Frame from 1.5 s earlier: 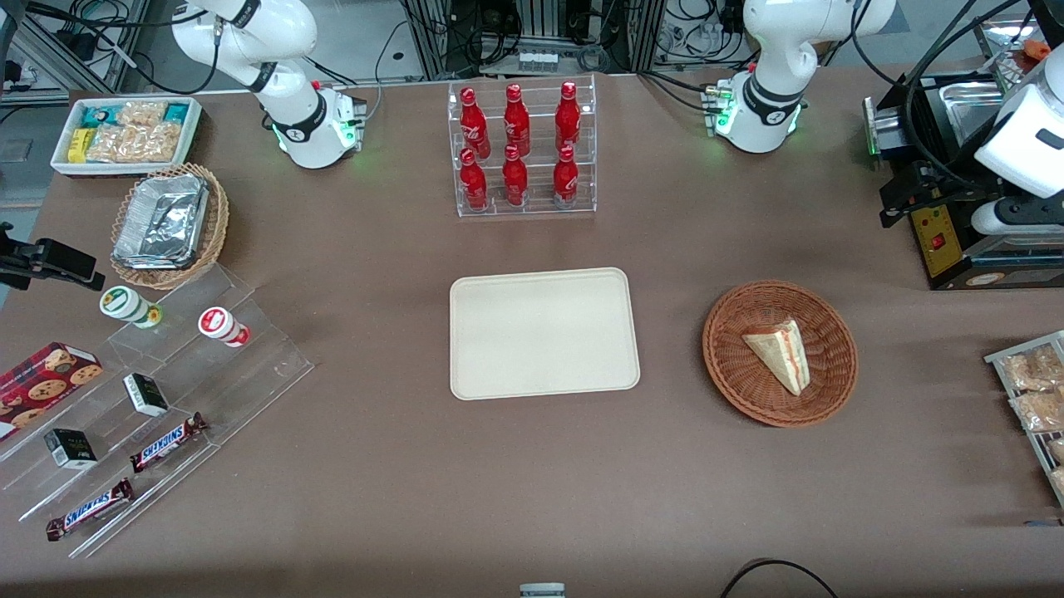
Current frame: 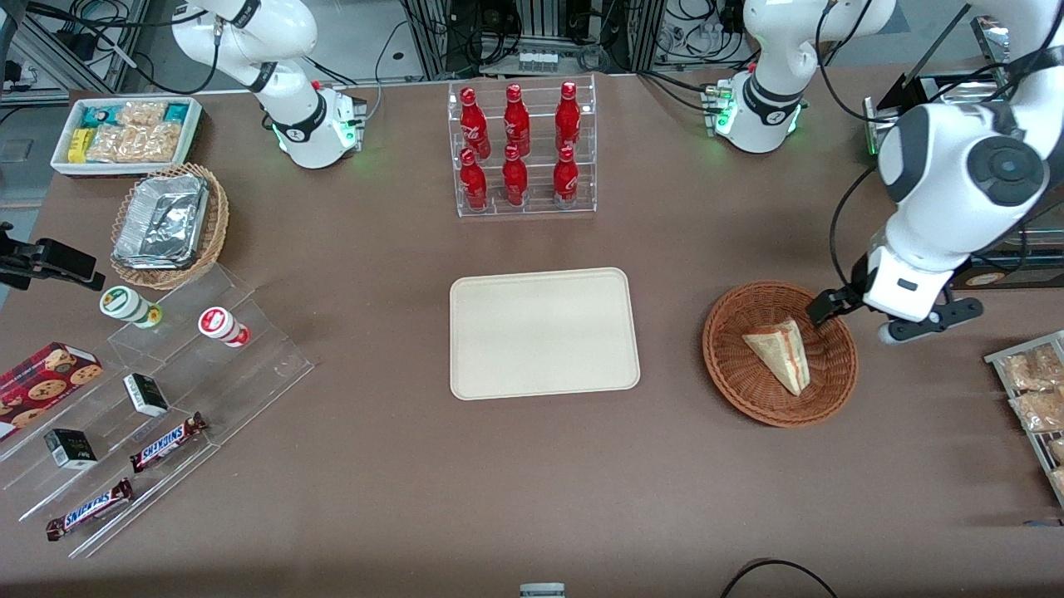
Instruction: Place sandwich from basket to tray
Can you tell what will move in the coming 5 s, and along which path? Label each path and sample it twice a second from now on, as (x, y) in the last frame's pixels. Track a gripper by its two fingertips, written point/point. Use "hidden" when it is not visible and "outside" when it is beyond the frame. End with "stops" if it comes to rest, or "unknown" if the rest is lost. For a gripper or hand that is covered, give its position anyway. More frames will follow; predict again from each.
triangular sandwich: (781, 354) (781, 354) (781, 354) (781, 355) (793, 358) (760, 337) (671, 322) (590, 319) (542, 326) stops
gripper: (815, 323)/(865, 307) (786, 328)/(828, 311) (771, 341)/(811, 324) (766, 343)/(795, 330) (784, 343)/(796, 338) (774, 313)/(783, 310) (655, 279)/(665, 279) (579, 286)/(588, 286) (541, 293)/(549, 293) (538, 300)/(546, 300) (523, 300)/(554, 300)

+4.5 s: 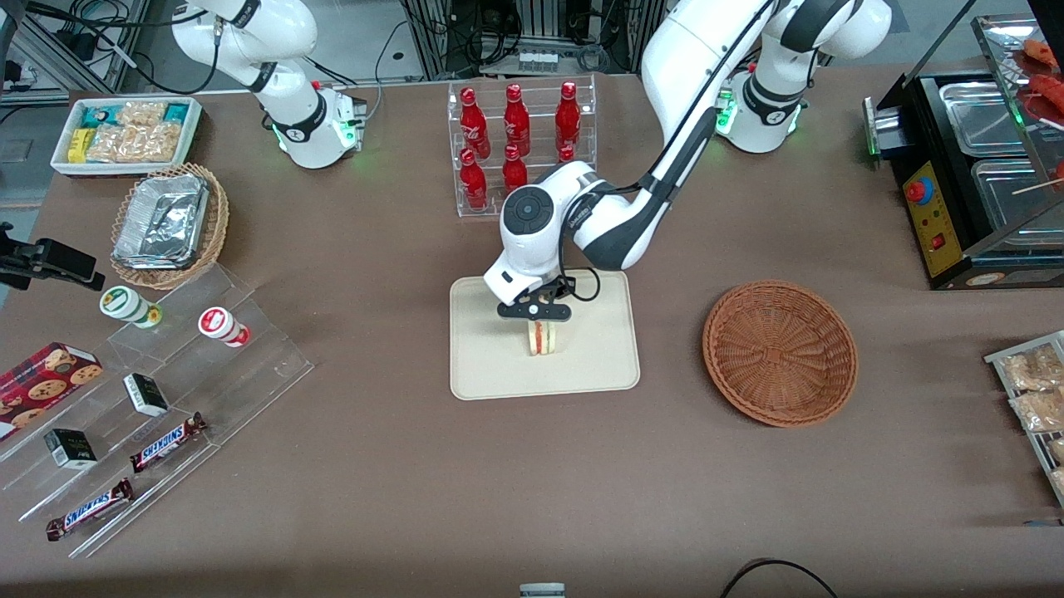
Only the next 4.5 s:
gripper: (538, 300)/(546, 300) (524, 300)/(554, 300) (537, 283)/(589, 280) (633, 274)/(692, 262) (747, 264)/(812, 257) (821, 248)/(889, 245) (858, 238)/(927, 236) (881, 234)/(952, 233) (897, 235)/(968, 232) (887, 256)/(958, 255)

